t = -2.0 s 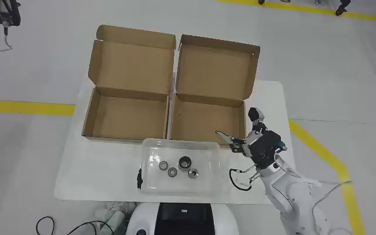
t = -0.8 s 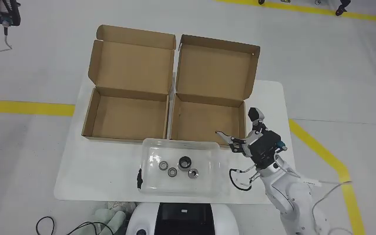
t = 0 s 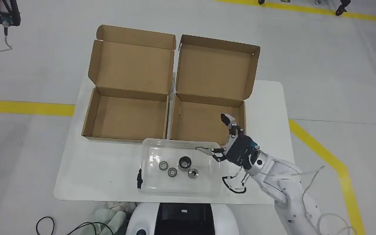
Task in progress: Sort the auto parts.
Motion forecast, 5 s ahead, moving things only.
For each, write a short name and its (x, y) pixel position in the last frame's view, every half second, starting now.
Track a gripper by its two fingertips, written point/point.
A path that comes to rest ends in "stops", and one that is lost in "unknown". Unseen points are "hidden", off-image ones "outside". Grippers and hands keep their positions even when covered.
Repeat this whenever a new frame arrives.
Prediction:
large dark metal sleeve: (185, 163) (185, 163) (185, 163) (185, 163) (185, 163) (185, 163) (185, 163) (184, 162) (173, 146) (166, 114) (177, 94)
robot's right gripper: (196, 151)/(222, 114) (182, 174)/(197, 131) (182, 174)/(197, 131) (181, 182)/(188, 143) (183, 179)/(189, 153) (183, 178)/(188, 152) (180, 176)/(184, 157) (178, 168)/(181, 157) (171, 153)/(175, 141) (162, 123)/(167, 109) (174, 106)/(180, 88)

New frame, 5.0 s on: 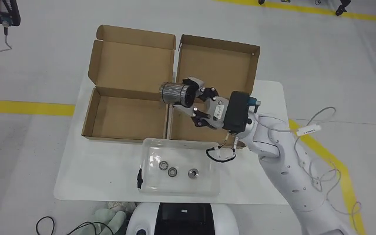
large dark metal sleeve: (177, 94) (184, 102) (199, 117) (193, 121) (191, 120) stops
robot's right gripper: (174, 106)/(180, 88) (180, 111)/(186, 97) (193, 122)/(199, 113) (188, 124)/(192, 116) (185, 125)/(190, 117) (179, 131)/(192, 103) (168, 145)/(174, 105) (171, 178)/(176, 135) (185, 190)/(191, 153) (189, 186)/(195, 160) (191, 185)/(195, 165)

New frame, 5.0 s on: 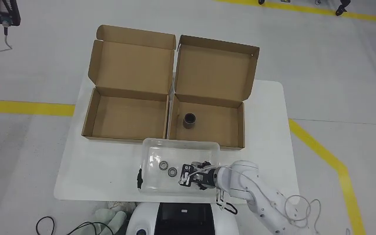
small silver metal cylinder: (193, 173) (190, 170) (186, 166) (167, 136) (164, 100) (177, 92) (189, 100) (201, 110) (207, 121) (206, 123) (204, 123)
robot's right gripper: (191, 185)/(195, 165) (192, 177)/(193, 172) (182, 167)/(184, 162) (163, 145)/(165, 138) (159, 105)/(163, 97) (175, 100)/(178, 91) (182, 105)/(185, 98) (196, 114)/(198, 109) (205, 125)/(207, 121) (202, 126)/(205, 123) (197, 130)/(207, 116)

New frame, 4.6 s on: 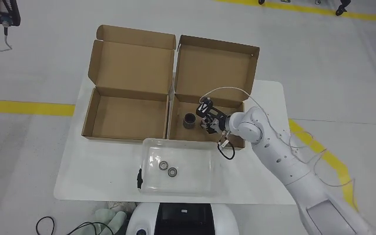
small roller bearing: (172, 172) (172, 172) (172, 172) (172, 172) (172, 172) (172, 172) (172, 172) (172, 172) (168, 169) (160, 142) (157, 102)
robot's right gripper: (202, 126)/(204, 122) (195, 131)/(208, 113) (185, 131)/(200, 100) (168, 165)/(175, 128) (169, 172)/(174, 148) (172, 183)/(176, 160) (171, 183)/(174, 164) (169, 179)/(171, 168) (167, 171)/(168, 167) (155, 152)/(155, 148) (149, 101)/(151, 95)

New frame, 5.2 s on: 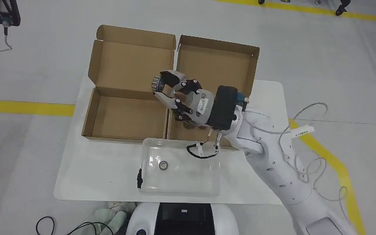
small roller bearing: (157, 84) (159, 85) (161, 85) (156, 98) (149, 117) (145, 128) stops
robot's right gripper: (155, 92)/(157, 85) (171, 102)/(173, 94) (164, 92)/(167, 87) (147, 100)/(149, 96) (142, 123)/(143, 119) (139, 129)/(139, 126) (138, 130)/(142, 118) (123, 118)/(126, 103) (128, 147)/(129, 128) (155, 177)/(156, 160) (162, 177)/(164, 161)

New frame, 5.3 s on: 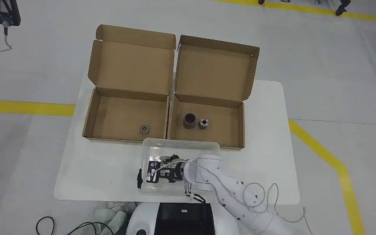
small roller bearing: (163, 166) (163, 166) (160, 161) (158, 158) (157, 157) (157, 157) (157, 158) (157, 158) (157, 160) (150, 138) (151, 96)
robot's right gripper: (162, 178)/(164, 160) (161, 177)/(163, 160) (161, 168)/(162, 165) (162, 165)/(163, 164) (160, 168)/(162, 154) (155, 168)/(156, 153) (155, 166)/(156, 152) (154, 159)/(154, 156) (155, 163)/(156, 160) (147, 146)/(148, 141) (147, 100)/(149, 93)

